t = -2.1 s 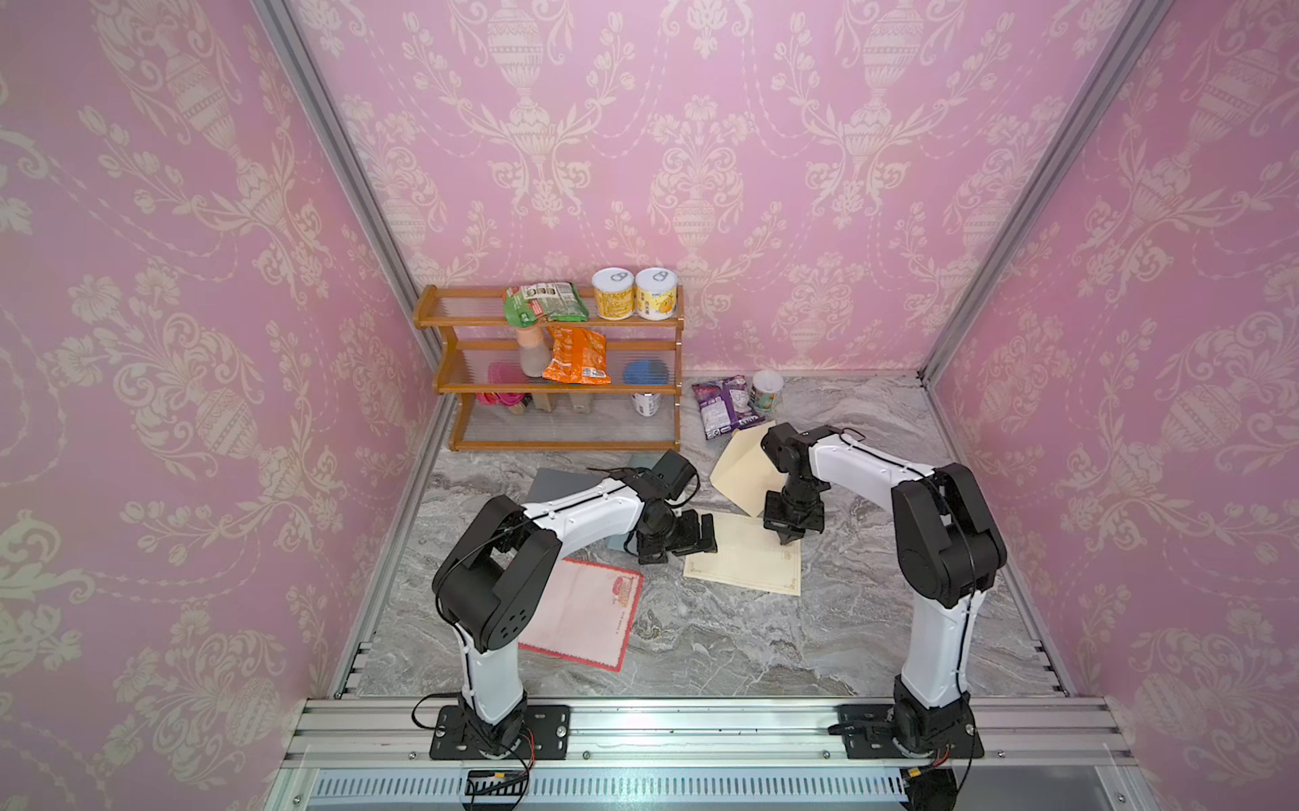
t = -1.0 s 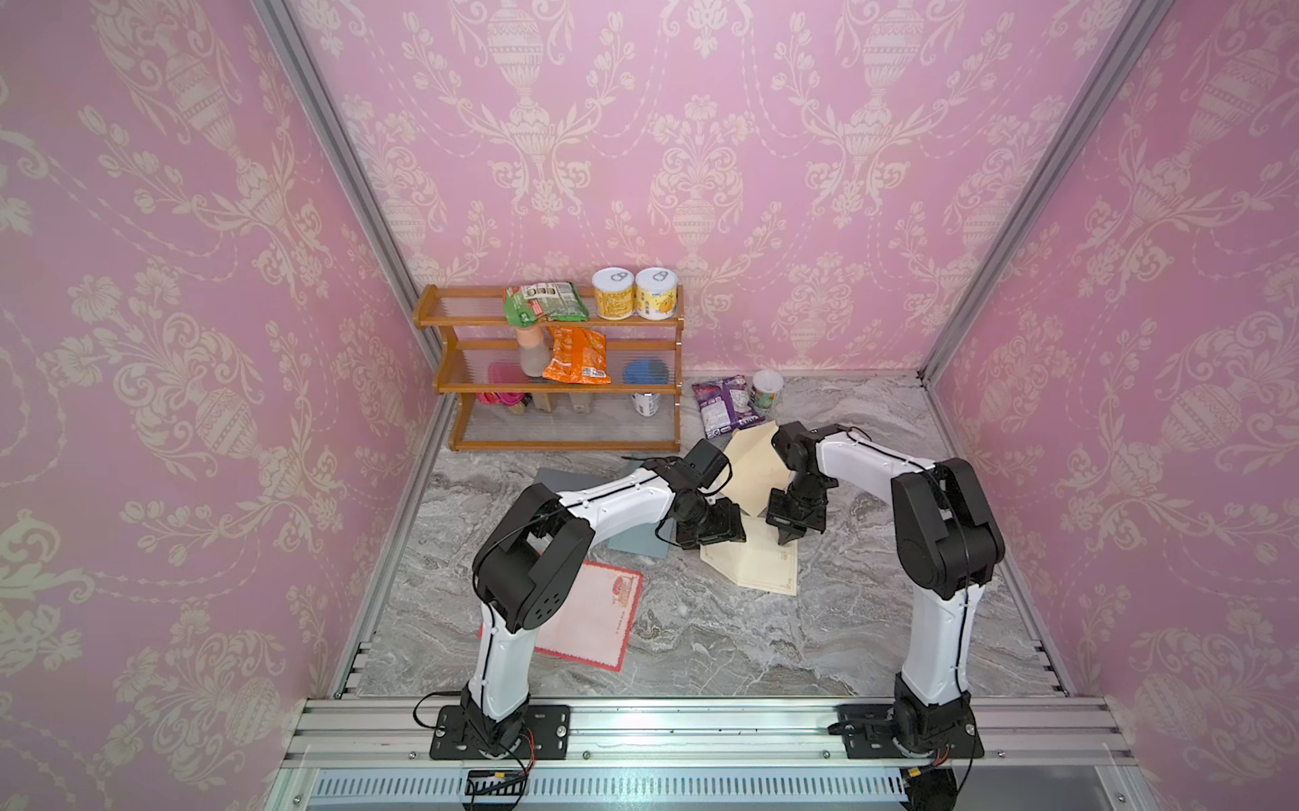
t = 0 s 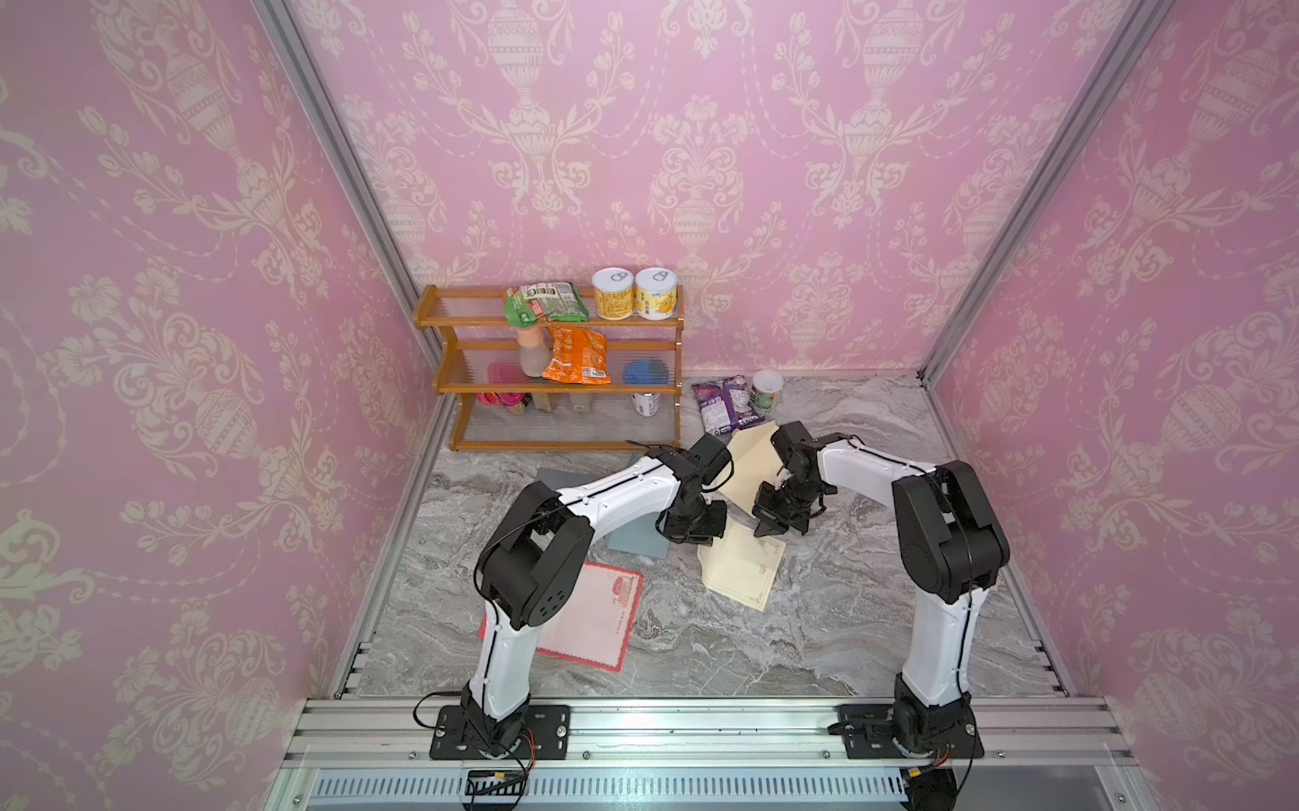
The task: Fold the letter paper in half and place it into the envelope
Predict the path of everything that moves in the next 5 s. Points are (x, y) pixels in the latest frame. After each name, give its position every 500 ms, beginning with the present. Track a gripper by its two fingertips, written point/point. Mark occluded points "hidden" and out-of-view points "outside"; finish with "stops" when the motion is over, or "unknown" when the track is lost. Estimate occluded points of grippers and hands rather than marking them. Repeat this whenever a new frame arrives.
cream letter paper: (743, 564) (743, 564) (744, 562) (745, 563) (744, 564) (738, 563) (728, 559) (727, 552) (731, 532) (732, 476) (735, 441)
robot's left gripper: (710, 544)/(712, 544) (740, 518)/(768, 515) (750, 523)/(777, 519) (730, 536)/(770, 532) (695, 546)/(740, 540) (700, 547)/(744, 541) (708, 547)/(751, 540) (723, 546)/(748, 541) (727, 521)/(727, 521) (720, 457)/(720, 457) (731, 429)/(731, 429)
robot's right gripper: (756, 534)/(756, 535) (748, 533)/(749, 533) (775, 524)/(776, 525) (778, 540)/(791, 550) (765, 559)/(765, 560) (760, 560)/(760, 561) (748, 556)/(749, 556) (745, 553)/(745, 553) (762, 536)/(770, 544) (740, 477)/(762, 522) (747, 451)/(747, 479)

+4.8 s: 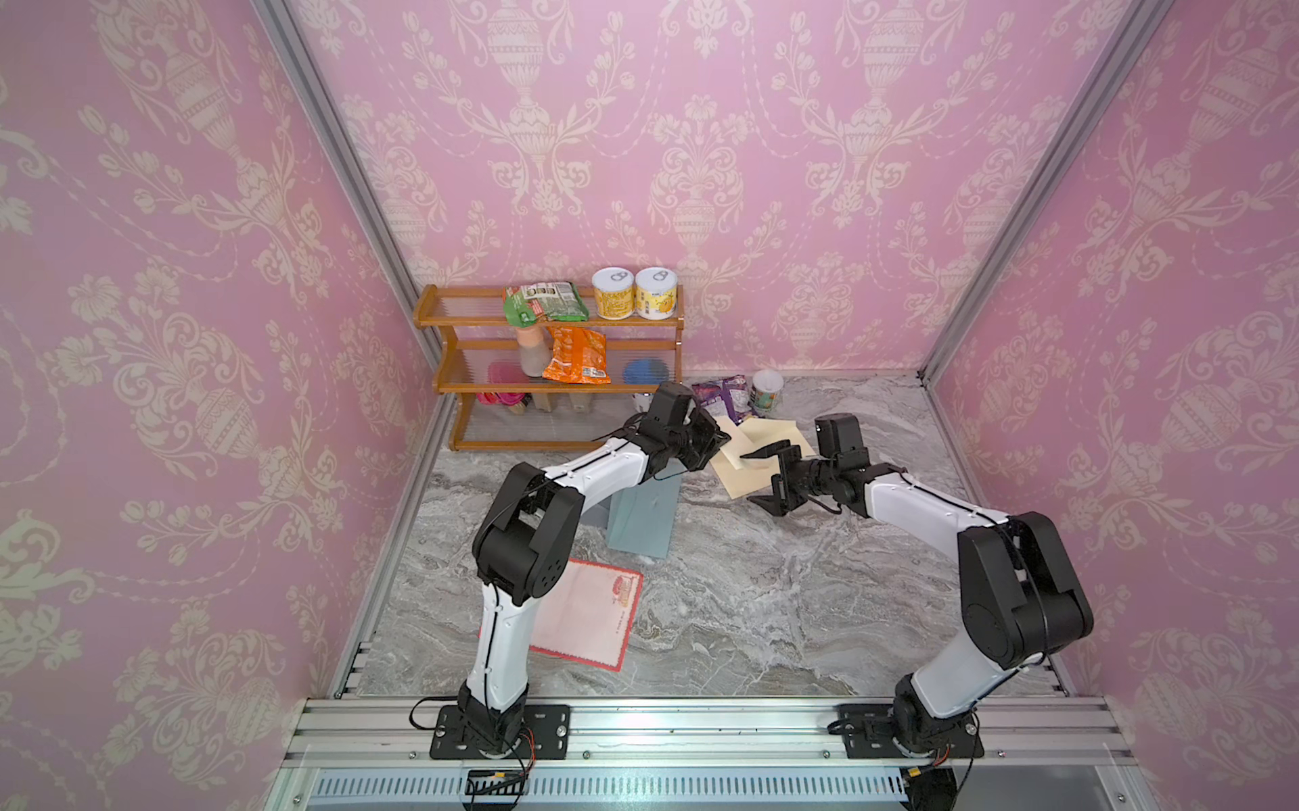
robot's left gripper: (729, 437)/(729, 437) (727, 434)/(727, 434) (731, 442)/(737, 427) (747, 445)/(747, 445) (721, 442)/(727, 431) (719, 438)/(723, 429) (713, 437)/(714, 435) (710, 435)/(710, 435) (725, 431)/(725, 430) (740, 447)/(741, 447) (715, 464)/(732, 432)
robot's right gripper: (742, 457)/(748, 496) (754, 444)/(752, 457) (759, 454)/(759, 454) (758, 447)/(758, 448) (758, 446)/(758, 446) (755, 441)/(755, 442) (754, 440)/(754, 441) (757, 430)/(757, 478) (750, 437)/(750, 484) (744, 439)/(743, 460) (744, 449)/(744, 449)

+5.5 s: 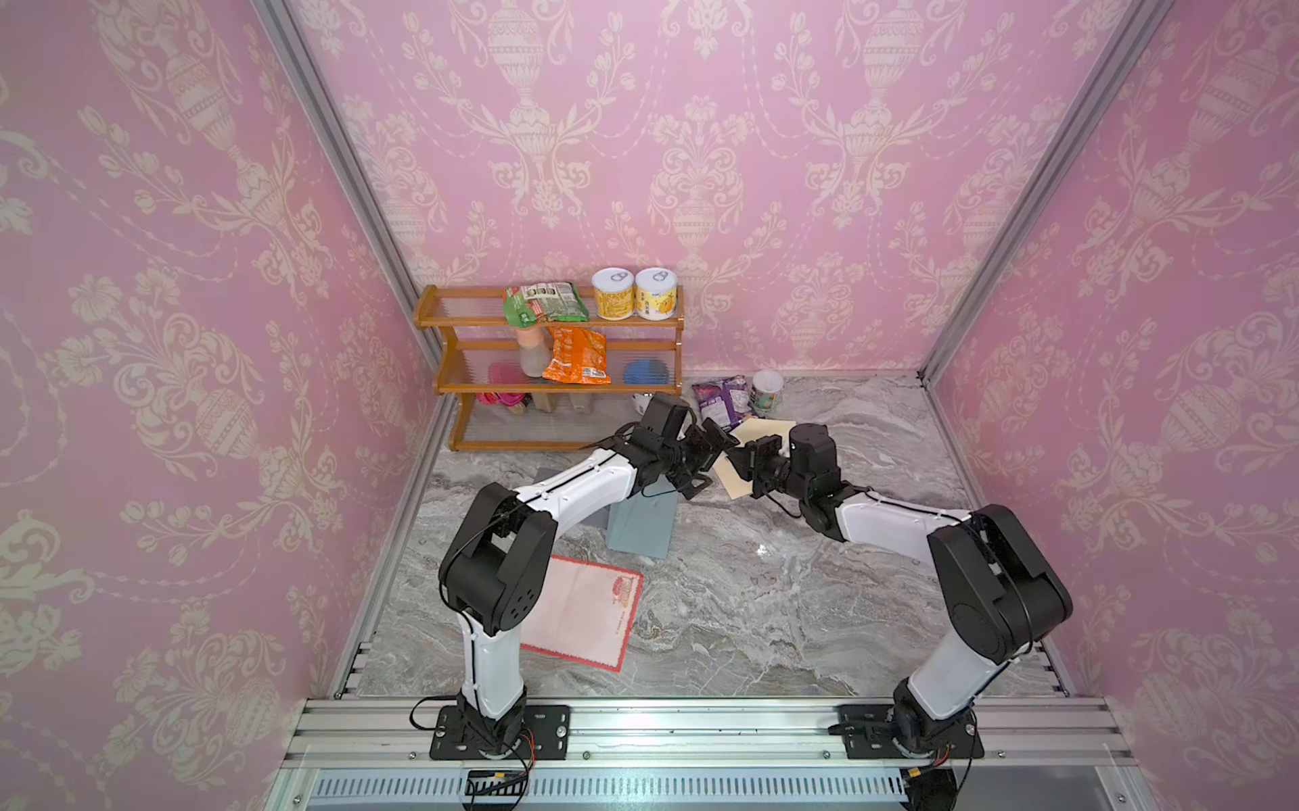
cream letter paper: (739, 450) (733, 447) (723, 451) (717, 446) (715, 448) (714, 452) (712, 453) (711, 457) (712, 472) stops
robot's left gripper: (712, 478)/(737, 441) (703, 458)/(716, 439) (702, 446)/(703, 446) (690, 438)/(690, 437) (708, 443)/(709, 443) (704, 454)/(709, 450) (696, 440)/(696, 439) (699, 427)/(699, 427) (706, 442)/(706, 442) stops
robot's right gripper: (725, 448)/(725, 449) (719, 444)/(719, 444) (715, 435)/(708, 457) (721, 424)/(718, 466) (711, 417)/(707, 451) (708, 445)/(708, 445) (711, 445)/(711, 446) (697, 453)/(701, 471) (712, 455)/(717, 469) stops

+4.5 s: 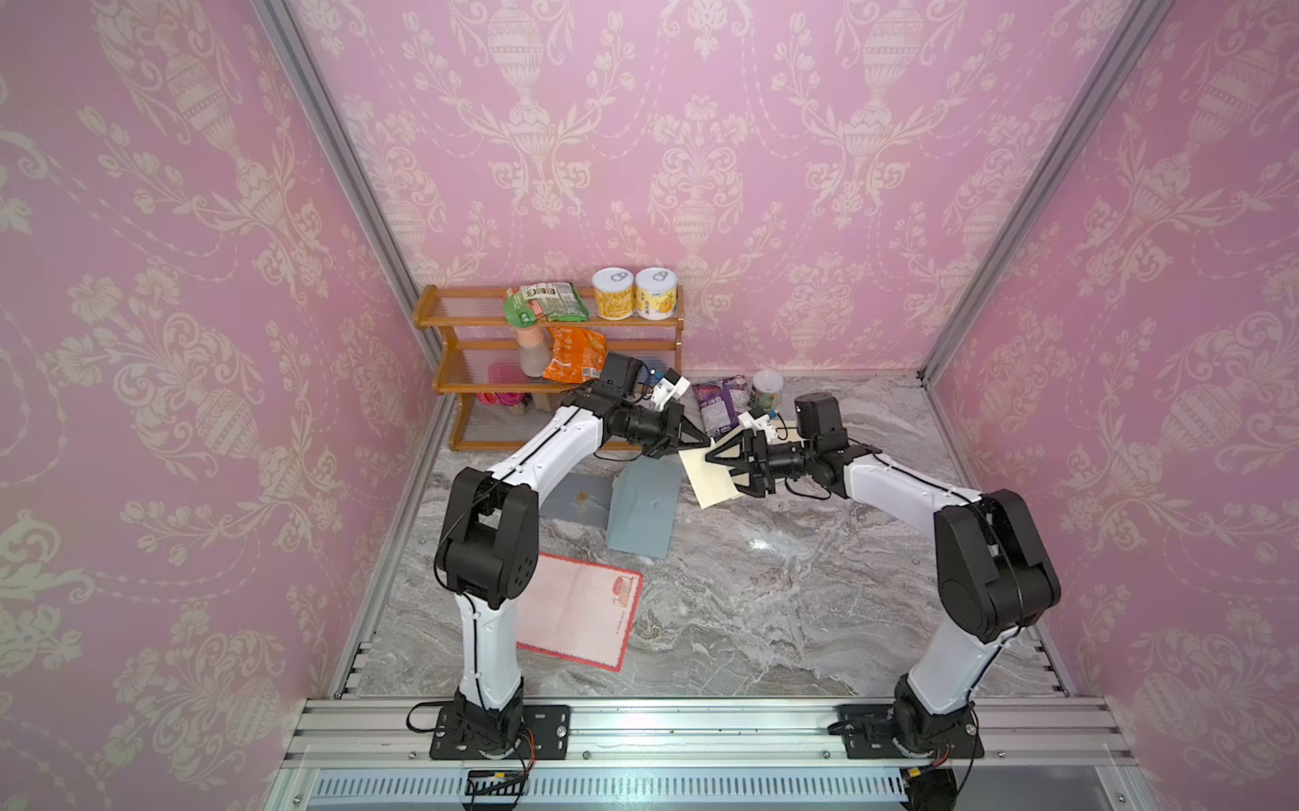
robot's left gripper: (709, 443)/(710, 443) (712, 445)/(712, 445) (713, 448)/(713, 448) (698, 458)/(721, 442) (612, 465)/(657, 456) (599, 486)/(646, 479) (677, 468)/(710, 444) (697, 453)/(710, 439) (702, 452)/(707, 446) (703, 446)/(703, 446) (704, 435)/(704, 435)
robot's right gripper: (706, 457)/(715, 479) (704, 450)/(719, 476) (705, 459)/(709, 472) (702, 466)/(702, 467) (716, 483)/(716, 483) (718, 484)/(718, 484) (709, 462)/(709, 462) (707, 459)/(707, 459) (706, 457)/(707, 458) (704, 440)/(714, 476) (701, 436)/(701, 474)

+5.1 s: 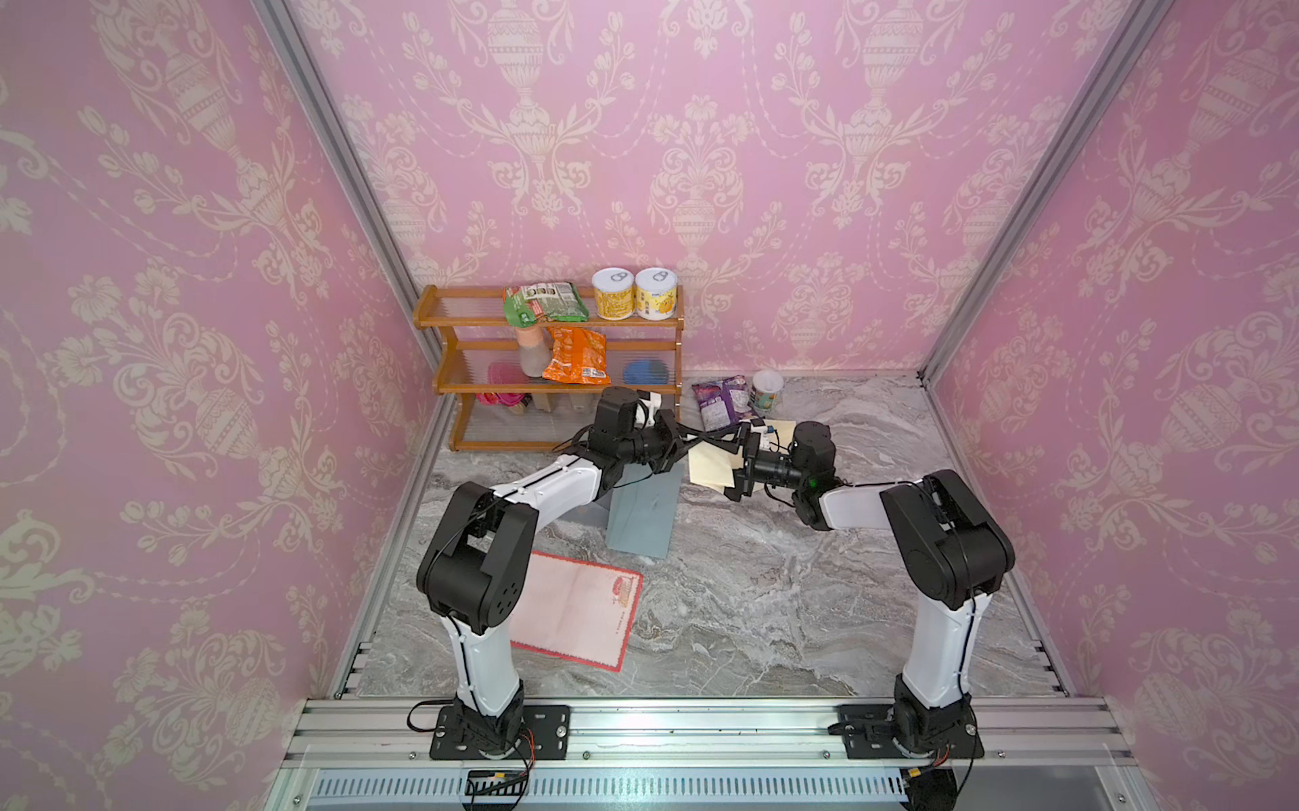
cream letter paper: (717, 466) (708, 463) (710, 477) (717, 486) (726, 492) (735, 499) (718, 490) (693, 489) hidden hidden hidden
light blue envelope: (643, 507) (643, 507) (643, 507) (643, 505) (642, 502) (641, 499) (662, 499) (677, 500) (677, 501) (670, 500) (661, 498)
robot's left gripper: (704, 436)/(704, 435) (696, 430)/(696, 430) (631, 475)/(672, 458) (582, 496)/(622, 494) (611, 504)/(613, 504) (614, 497)/(615, 497) (641, 492)/(641, 492) (662, 487)/(662, 487) (673, 482)/(674, 482) (677, 480)/(678, 480) (665, 475)/(666, 475)
robot's right gripper: (701, 435)/(700, 472) (701, 459)/(701, 459) (706, 476)/(707, 477) (709, 483)/(710, 484) (716, 487)/(716, 487) (732, 499)/(732, 499) (716, 487)/(717, 487) (692, 484)/(693, 484) (674, 476)/(674, 476) (672, 487)/(672, 487) (661, 481)/(685, 493)

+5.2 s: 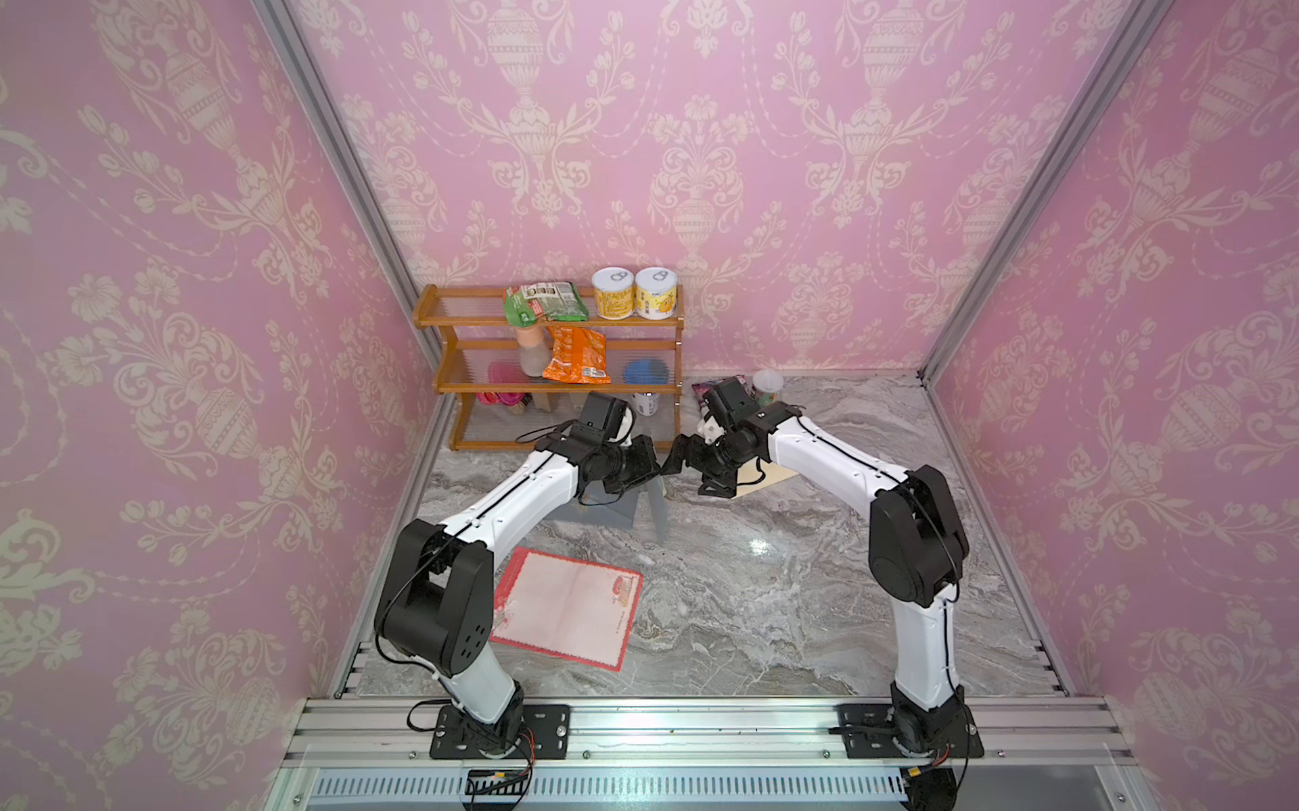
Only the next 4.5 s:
light blue envelope: (658, 497) (684, 500) (691, 504) (689, 505) (687, 505) (684, 505) (698, 513) stops
robot's left gripper: (660, 471)/(661, 471) (668, 480)/(668, 480) (672, 481)/(672, 481) (668, 495)/(668, 495) (667, 494)/(667, 494) (666, 494)/(666, 494) (666, 505)/(667, 505) (657, 528)/(675, 520) (610, 511)/(653, 494) (623, 513)/(623, 513)
robot's right gripper: (660, 472)/(698, 492) (661, 463)/(698, 485) (666, 478)/(704, 499) (676, 488)/(716, 506) (677, 494)/(719, 509) (681, 494)/(725, 503) (692, 472)/(735, 484) (705, 490)/(729, 498) (715, 501)/(715, 501) (716, 521)/(717, 521)

